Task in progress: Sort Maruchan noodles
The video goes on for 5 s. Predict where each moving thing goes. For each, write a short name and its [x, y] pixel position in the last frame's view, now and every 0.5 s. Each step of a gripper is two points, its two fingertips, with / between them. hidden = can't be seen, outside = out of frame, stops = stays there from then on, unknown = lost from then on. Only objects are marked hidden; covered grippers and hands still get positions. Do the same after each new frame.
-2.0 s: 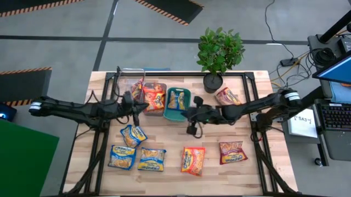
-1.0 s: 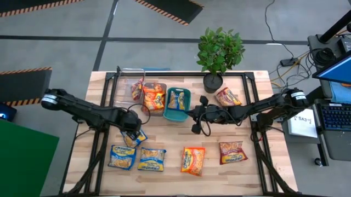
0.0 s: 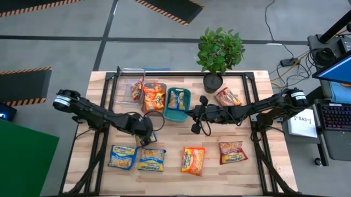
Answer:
blue noodle packet: [145, 136] [154, 129] [159, 126] [160, 126] [162, 124] [167, 114] [172, 105] [172, 108] stops
robot's left gripper: [147, 131]/[147, 131] [155, 126]/[155, 126] [160, 123]/[160, 123] [163, 124]/[163, 124] [164, 126]/[164, 128] [146, 105]/[148, 112] [142, 103]/[144, 109] stops
robot's right gripper: [185, 112]/[185, 112] [181, 111]/[181, 111] [169, 126]/[171, 119] [164, 129]/[167, 120] [166, 126]/[166, 125] [172, 114]/[172, 113] [176, 106]/[176, 106] [176, 110]/[176, 109] [176, 112]/[176, 107] [174, 109]/[174, 105] [179, 113]/[179, 113]

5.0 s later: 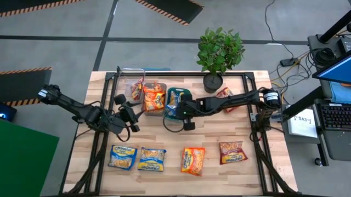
dark red noodle packet: [228, 100] [228, 100] [228, 100] [228, 100] [228, 100] [228, 100] [227, 99] [227, 99] [216, 104] [199, 112] [199, 117]
robot's left gripper: [142, 103]/[144, 109] [142, 103]/[145, 109] [142, 104]/[145, 110] [142, 104]/[145, 110] [142, 104]/[145, 110] [143, 104]/[146, 110] [143, 104]/[146, 110] [143, 104]/[146, 110] [143, 103]/[146, 109] [145, 103]/[147, 109] [155, 111]/[157, 116]
robot's right gripper: [179, 113]/[179, 113] [181, 114]/[181, 114] [181, 114]/[181, 114] [181, 115]/[181, 112] [179, 117]/[179, 109] [184, 117]/[185, 113] [197, 114]/[197, 113] [221, 104]/[222, 103] [225, 106]/[226, 105] [202, 124]/[203, 124] [206, 122]/[206, 121]

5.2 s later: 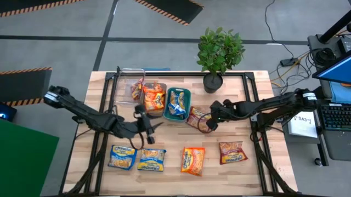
dark red noodle packet: [199, 119] [199, 119] [199, 119] [199, 119] [199, 120] [202, 120] [196, 120] [184, 130] [177, 130] [173, 132] [171, 130]
robot's left gripper: [162, 117]/[163, 121] [170, 131]/[170, 135] [169, 132]/[170, 135] [169, 131]/[170, 134] [169, 131]/[170, 134] [171, 130]/[171, 134] [174, 135]/[175, 139] [172, 123]/[175, 133] [167, 117]/[171, 128] [170, 126]/[171, 134] [170, 129]/[170, 131]
robot's right gripper: [210, 115]/[211, 115] [209, 119]/[214, 116] [207, 121]/[212, 113] [204, 120]/[208, 112] [202, 122]/[204, 117] [205, 120]/[205, 119] [201, 120]/[201, 120] [188, 128]/[188, 127] [181, 130]/[181, 129] [174, 131]/[174, 130] [175, 131]/[174, 128]

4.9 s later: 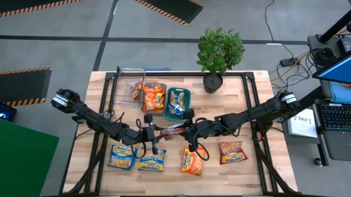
dark red noodle packet: [172, 132] [168, 120] [137, 108] [136, 109] [134, 108] [133, 108] [130, 103] [125, 92] [119, 82] [121, 77] [127, 77]
robot's left gripper: [170, 129]/[170, 131] [164, 119]/[165, 121] [130, 82]/[131, 83] [143, 96]/[144, 97] [137, 104]/[141, 111] [139, 106]/[142, 113] [138, 109]/[140, 115] [140, 108]/[140, 108] [123, 75]/[123, 75] [125, 68]/[125, 68] [133, 68]/[134, 68]
robot's right gripper: [174, 131]/[174, 129] [179, 123]/[180, 115] [186, 111]/[189, 102] [188, 114]/[191, 106] [187, 115]/[189, 106] stops

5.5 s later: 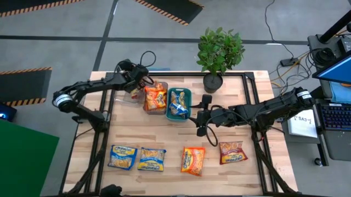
orange noodle packet: [193, 161] [193, 161] [193, 161] [193, 161] [183, 154] [176, 149] [176, 150] [177, 150] [176, 150] stops
robot's left gripper: [134, 68]/[136, 72] [148, 89]/[152, 94] [156, 121]/[157, 127] [157, 136]/[157, 143] [163, 142]/[164, 149] [165, 147]/[166, 154] [167, 150]/[168, 156] [169, 151]/[169, 156] [167, 150]/[168, 153] stops
robot's right gripper: [187, 116]/[188, 108] [188, 122]/[190, 113] [193, 151]/[194, 146] [205, 173]/[206, 169] [186, 163]/[186, 163] [177, 147]/[177, 147] [193, 146]/[193, 146] [191, 145]/[191, 145] [194, 150]/[196, 145] [187, 145]/[190, 141] [178, 148]/[181, 142]

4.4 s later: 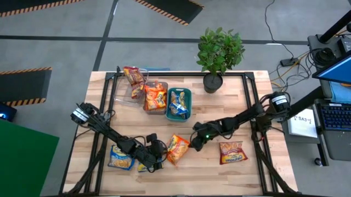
orange noodle packet: [176, 149] [175, 148] [173, 148] [172, 148] [170, 147] [162, 129] [155, 101] [154, 96] stops
robot's left gripper: [167, 150]/[167, 152] [167, 149]/[167, 151] [167, 148]/[167, 150] [167, 149]/[167, 151] [160, 139]/[161, 141] [148, 117]/[149, 119] [134, 99]/[136, 100] [131, 96]/[133, 98] stops
robot's right gripper: [188, 147]/[192, 142] [180, 147]/[183, 142] [172, 150]/[174, 145] [172, 148]/[172, 147] [171, 146]/[171, 146] [164, 132]/[164, 131] [157, 95]/[158, 94] [153, 91]/[153, 90] [157, 92]/[159, 90] [157, 84]/[159, 82] [152, 85]/[152, 85]

